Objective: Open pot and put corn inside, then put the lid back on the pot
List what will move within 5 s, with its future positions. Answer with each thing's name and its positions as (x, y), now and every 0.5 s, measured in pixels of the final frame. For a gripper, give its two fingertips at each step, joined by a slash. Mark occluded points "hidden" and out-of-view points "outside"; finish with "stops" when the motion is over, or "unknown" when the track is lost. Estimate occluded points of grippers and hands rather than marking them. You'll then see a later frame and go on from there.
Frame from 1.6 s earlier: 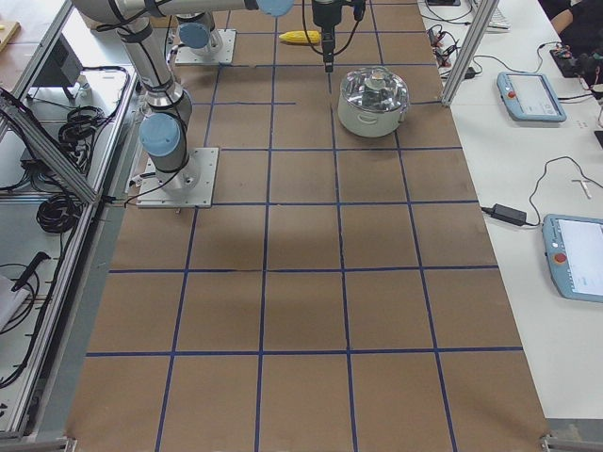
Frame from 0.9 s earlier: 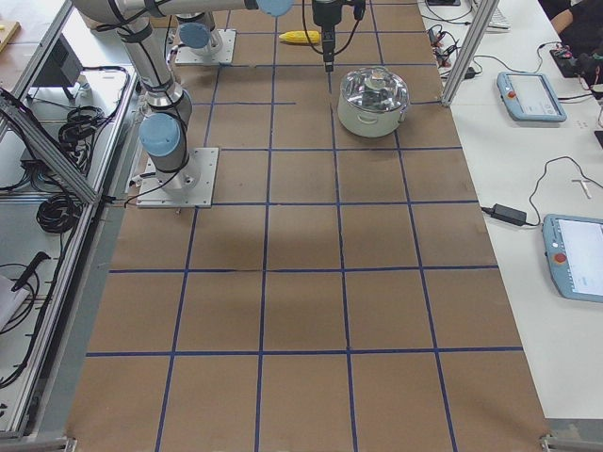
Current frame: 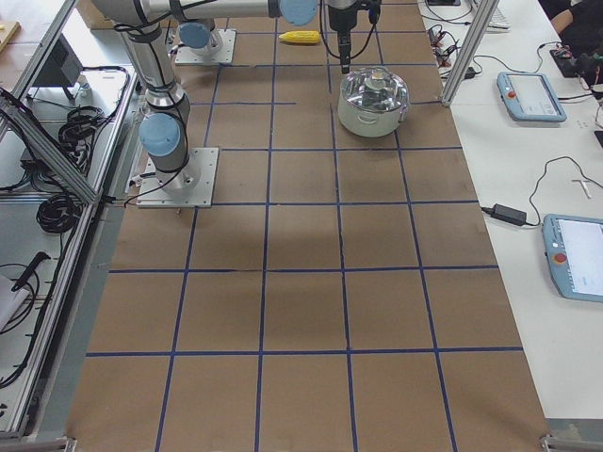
glass pot lid: (374, 89) (374, 89) (374, 89) (374, 89) (374, 89) (374, 89) (374, 89) (375, 86) (377, 83) (373, 77) (355, 65)
robot's left gripper: outside outside outside outside outside outside outside outside outside outside outside/(310, 1)
robot's right gripper: (345, 55)/(346, 73) (365, 60)/(367, 77) (379, 60)/(382, 76) (382, 63)/(384, 79) (378, 69)/(381, 84) (375, 72)/(378, 86) (376, 74)/(379, 86) (376, 77)/(378, 85) (378, 75)/(379, 83) (383, 62)/(385, 70) (374, 48)/(375, 57)

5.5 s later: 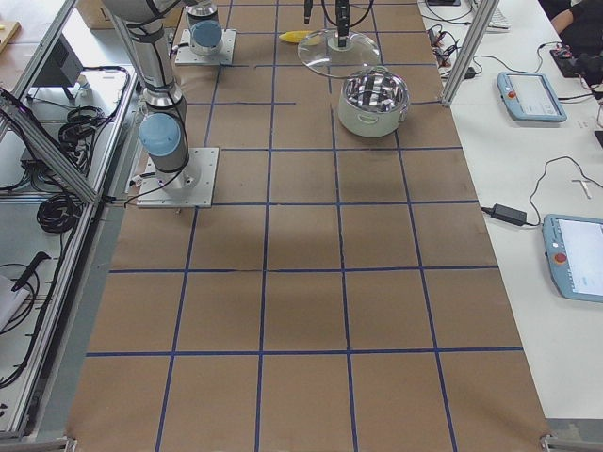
glass pot lid: (339, 54) (332, 71) (326, 83) (327, 83) (331, 82) (331, 79) (331, 77) stops
yellow corn cob: (300, 38) (300, 38) (301, 36) (311, 32) (331, 29) (346, 38) (358, 54) (369, 68) (370, 75) (371, 82) (372, 97)
robot's left gripper: (308, 13)/(306, 24) (307, 25)/(307, 36) (307, 33)/(306, 40) (314, 31)/(314, 34) (334, 27)/(335, 30) (361, 31)/(362, 34) (377, 50)/(379, 53) (378, 65)/(380, 68) (381, 73)/(382, 77) (379, 74)/(383, 82) (377, 62)/(383, 75)
robot's right gripper: (340, 38)/(341, 48) (331, 61)/(331, 70) (329, 67)/(329, 76) (330, 70)/(330, 79) (333, 69)/(333, 78) (334, 60)/(333, 70) stops

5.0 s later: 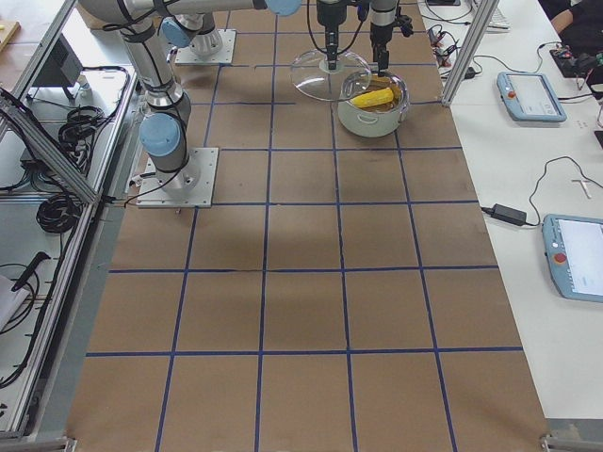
glass pot lid: (331, 74) (341, 78) (356, 82) (367, 85) (371, 87) stops
robot's left gripper: (377, 60)/(382, 74) (361, 23)/(365, 36) outside outside outside stops
robot's right gripper: (333, 59)/(333, 69) (342, 62)/(343, 72) (357, 66)/(359, 75) (371, 71)/(372, 80) (375, 74)/(377, 83) (377, 78)/(378, 86) (376, 78)/(378, 86) (376, 77)/(378, 86) (377, 76)/(379, 86) (388, 61)/(391, 77) (394, 45)/(397, 62)

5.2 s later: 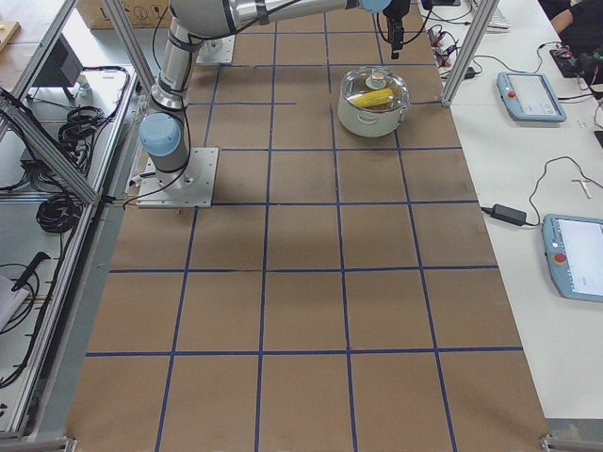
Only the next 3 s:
robot's right gripper: (391, 41)/(395, 58) (383, 41)/(387, 58) (370, 42)/(374, 58) (345, 44)/(347, 60) (318, 48)/(318, 65) (314, 45)/(315, 62) (315, 44)/(316, 61)

